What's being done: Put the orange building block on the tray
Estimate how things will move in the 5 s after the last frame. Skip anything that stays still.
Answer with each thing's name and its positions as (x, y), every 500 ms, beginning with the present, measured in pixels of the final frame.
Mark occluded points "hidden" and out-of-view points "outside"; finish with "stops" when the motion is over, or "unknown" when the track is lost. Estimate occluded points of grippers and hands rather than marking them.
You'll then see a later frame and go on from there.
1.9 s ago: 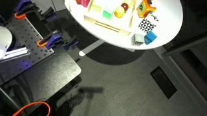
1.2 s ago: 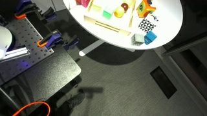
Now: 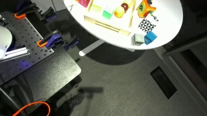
orange building block: (78, 0) (78, 0) (77, 0) (77, 0) (77, 0) hidden hidden (100, 0) (101, 0) stops

